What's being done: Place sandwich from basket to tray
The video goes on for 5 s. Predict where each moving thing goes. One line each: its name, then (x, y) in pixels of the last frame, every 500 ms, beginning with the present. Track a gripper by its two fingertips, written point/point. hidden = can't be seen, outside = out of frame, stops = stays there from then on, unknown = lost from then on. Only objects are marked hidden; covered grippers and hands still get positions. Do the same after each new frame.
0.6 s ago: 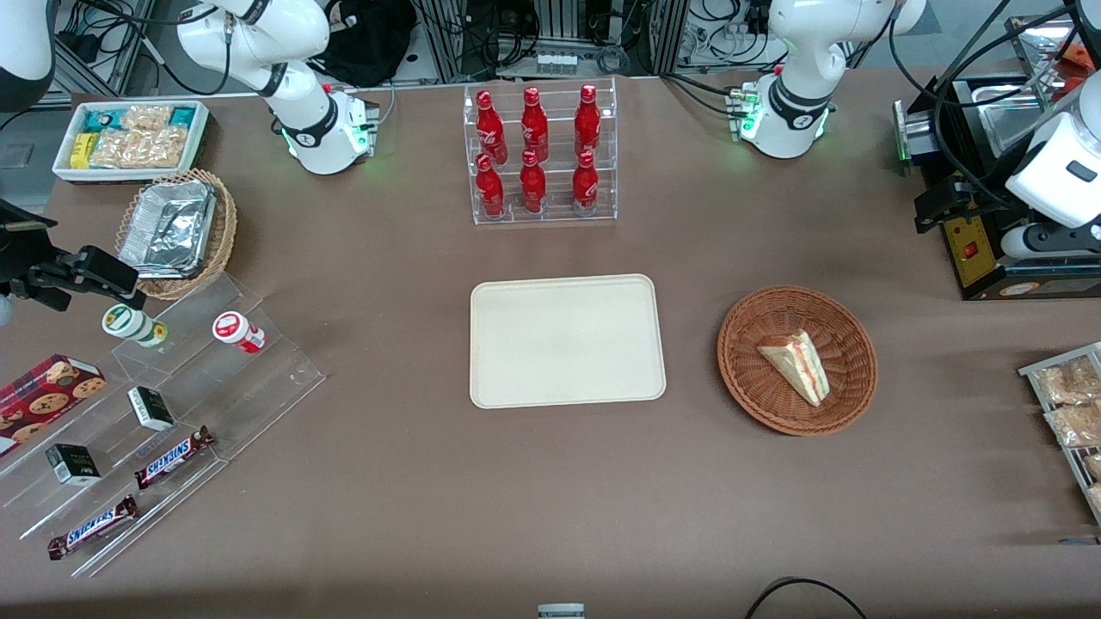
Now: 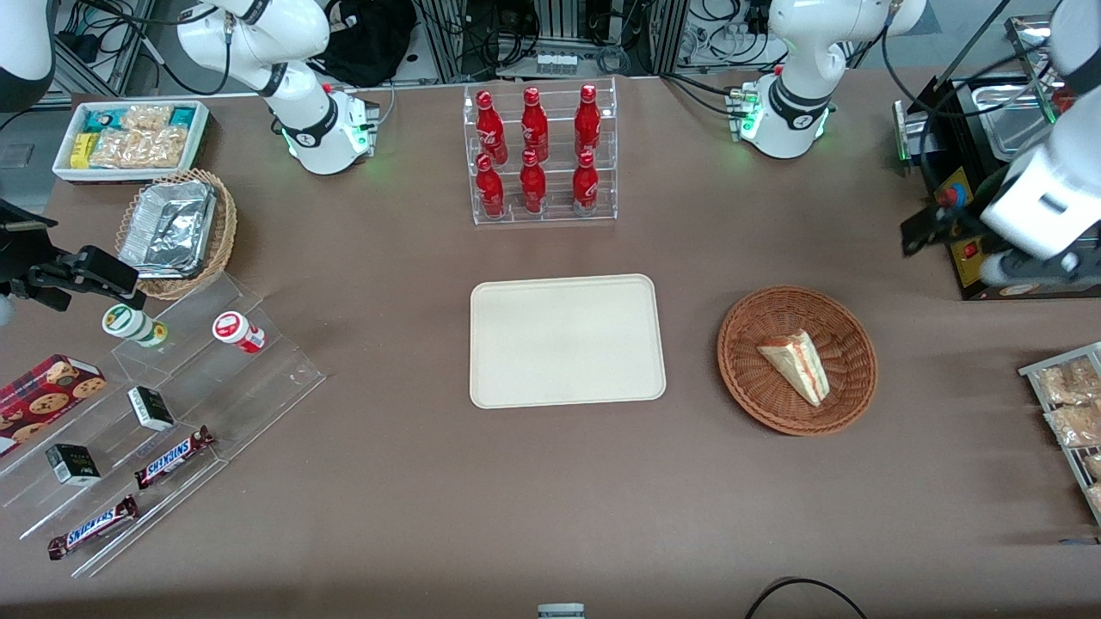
triangular sandwich: (796, 366) (796, 366) (796, 366) (796, 366) (798, 368) (798, 371) (800, 372) (764, 352) (651, 347) (577, 339) (566, 336)
gripper: (906, 251)/(978, 248) (839, 324)/(896, 318) (797, 339)/(837, 314) (780, 352)/(814, 324) (774, 360)/(808, 332) (781, 366)/(799, 350) (797, 362)/(805, 356) (757, 336)/(764, 332) (622, 315)/(630, 314) (570, 313)/(577, 313) (558, 312)/(568, 311)

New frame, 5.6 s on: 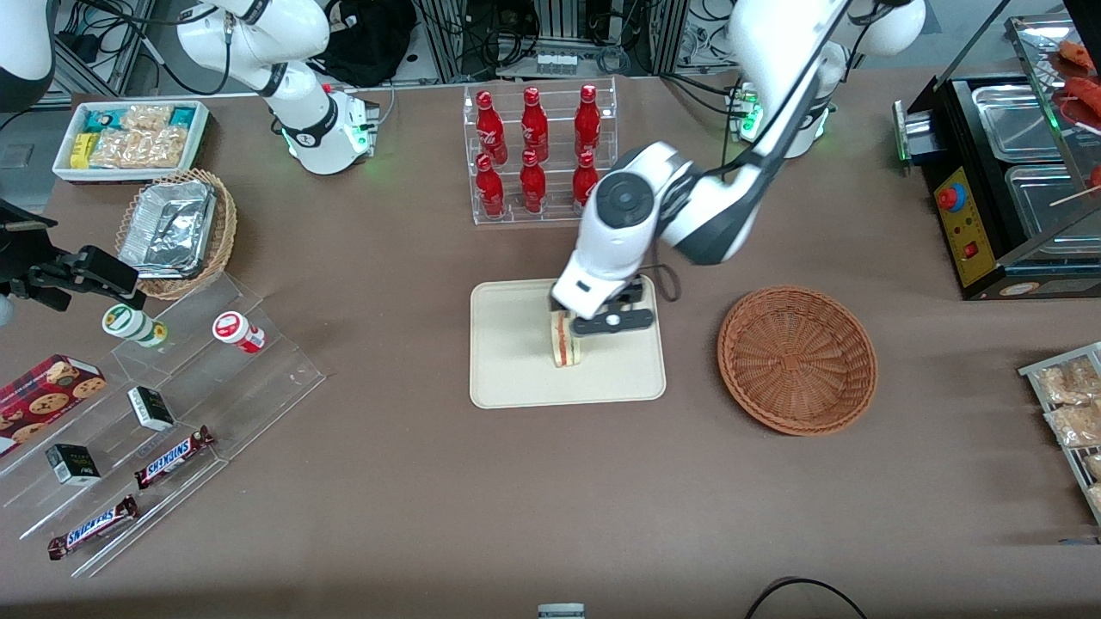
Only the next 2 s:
gripper: (564, 314)/(611, 308) (685, 290)/(742, 277) (827, 238)/(893, 231) (902, 220)/(972, 218) (909, 229)/(980, 226)

